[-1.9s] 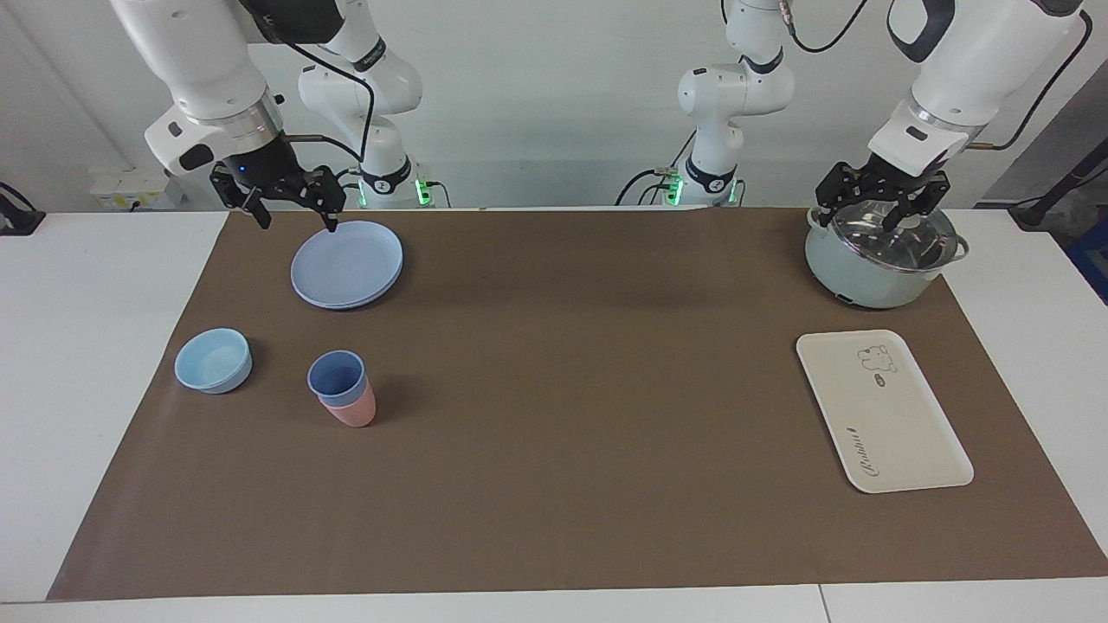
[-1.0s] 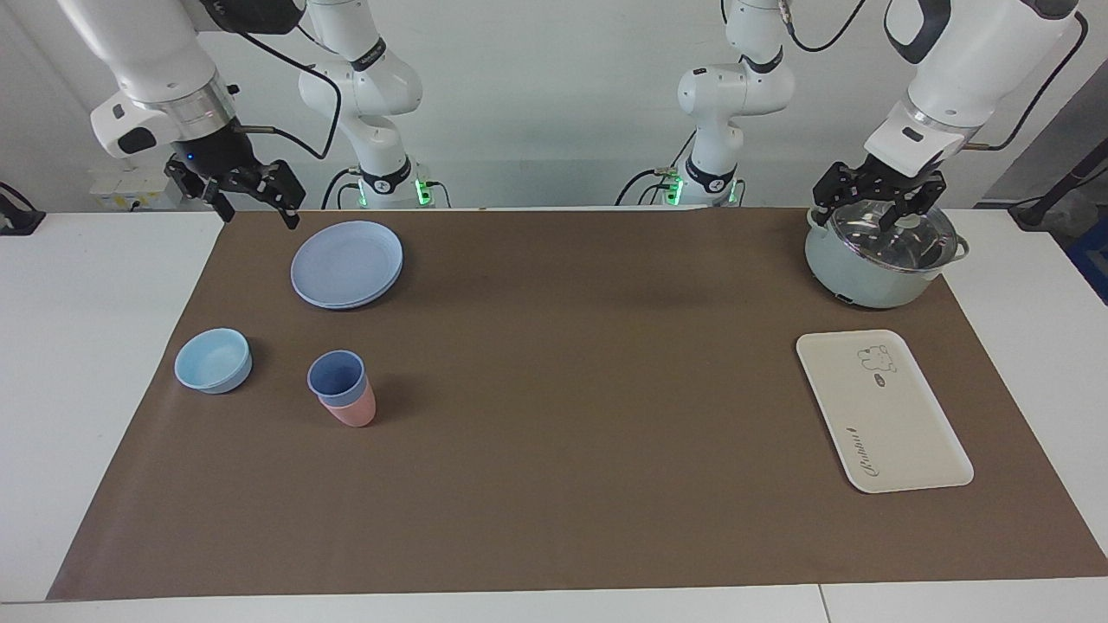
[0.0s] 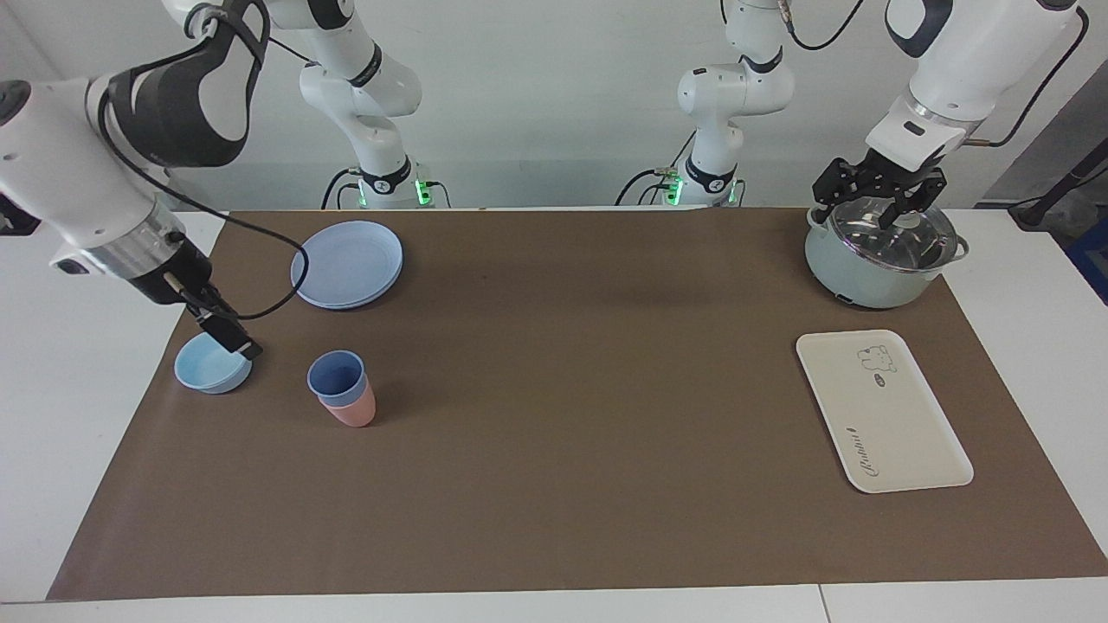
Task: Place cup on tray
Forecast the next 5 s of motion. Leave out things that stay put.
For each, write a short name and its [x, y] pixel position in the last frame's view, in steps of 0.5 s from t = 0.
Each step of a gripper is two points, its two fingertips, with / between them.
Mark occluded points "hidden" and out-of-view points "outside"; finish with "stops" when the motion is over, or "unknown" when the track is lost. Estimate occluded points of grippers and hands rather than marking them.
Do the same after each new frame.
blue cup: [341, 382] [341, 382] [341, 382] [341, 382] [341, 382] [341, 385] [345, 390] [358, 379] [386, 356] [439, 318] [510, 289]
pink cup: [348, 396] [348, 396] [348, 396] [348, 396] [348, 396] [348, 398] [351, 404] [362, 396] [384, 378] [435, 343] [501, 315]
robot's left gripper: [824, 218]/[883, 223] [824, 217]/[883, 222] [823, 218]/[882, 223] [822, 219]/[881, 223] [822, 219]/[880, 223] [821, 219]/[879, 223] [820, 219]/[878, 223] [819, 219]/[877, 223] [820, 221]/[878, 223] [794, 230]/[842, 231] [687, 247]/[731, 245]
robot's right gripper: [232, 321]/[255, 354] [261, 385]/[277, 425] [277, 413]/[285, 455] [320, 402]/[324, 443] [333, 385]/[337, 425] [343, 384]/[346, 424] [352, 396]/[349, 435] [368, 384]/[367, 422] [388, 367]/[392, 399] [436, 331]/[444, 364] [504, 300]/[511, 335]

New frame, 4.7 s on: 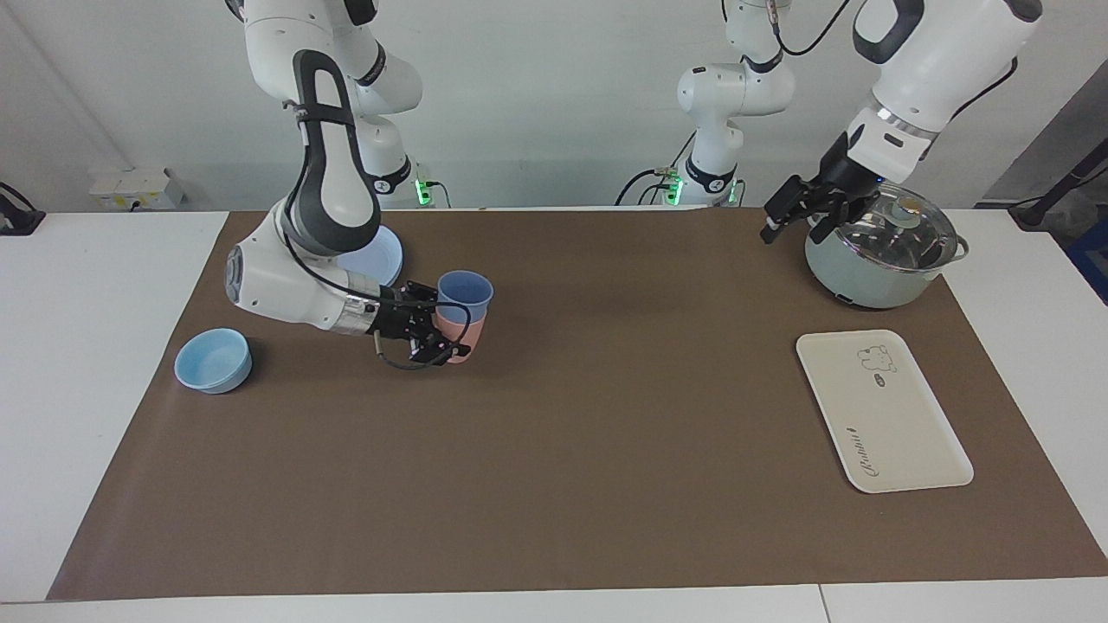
blue cup: [462, 305] [533, 282] [566, 272] [573, 267] [576, 264] [657, 285] [757, 313] [856, 340] [878, 367] [876, 378] [874, 379]
pink cup: [457, 331] [523, 308] [555, 299] [559, 296] [559, 297] [512, 312] [455, 329] [397, 347] [385, 359] [381, 365] [374, 373]
robot's left gripper: [772, 238]/[818, 238] [649, 241]/[694, 241] [594, 254]/[636, 256] [585, 276]/[609, 276] [591, 272]/[595, 272] [653, 238]/[656, 237] [770, 265]/[773, 264] [891, 324]/[893, 324] [910, 364]/[912, 364] [897, 372]/[913, 369] [887, 311]/[941, 311]
robot's right gripper: [458, 318]/[466, 351] [525, 294]/[532, 329] [557, 283]/[561, 320] [558, 281]/[563, 317] [556, 283]/[560, 319] [545, 287]/[548, 324] [460, 303]/[466, 338] [403, 334]/[405, 368] [398, 348]/[399, 381] [390, 356]/[389, 389] [387, 366]/[384, 401]

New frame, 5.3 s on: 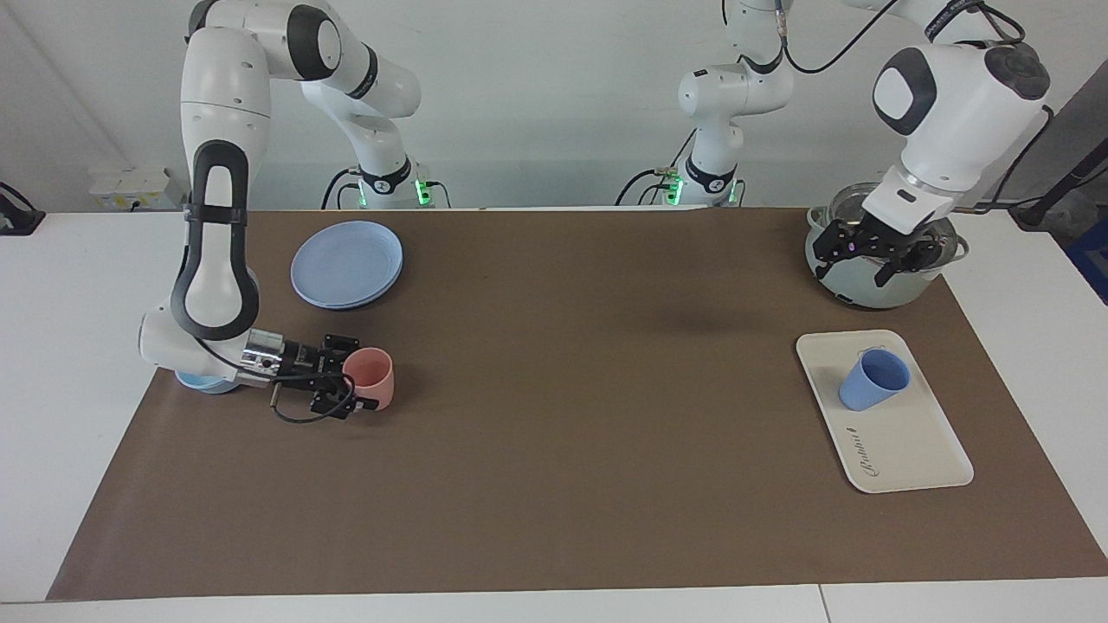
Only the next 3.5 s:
robot's left gripper: [826, 275]/[881, 281] [764, 261]/[818, 267] [805, 210]/[864, 214] [812, 219]/[872, 225] stops
robot's right gripper: [381, 365]/[378, 405] [346, 369]/[361, 399] [306, 374]/[343, 391] [298, 357]/[351, 359] [264, 291]/[326, 289] [201, 235]/[269, 234] [221, 223]/[288, 221] [224, 222]/[291, 219]

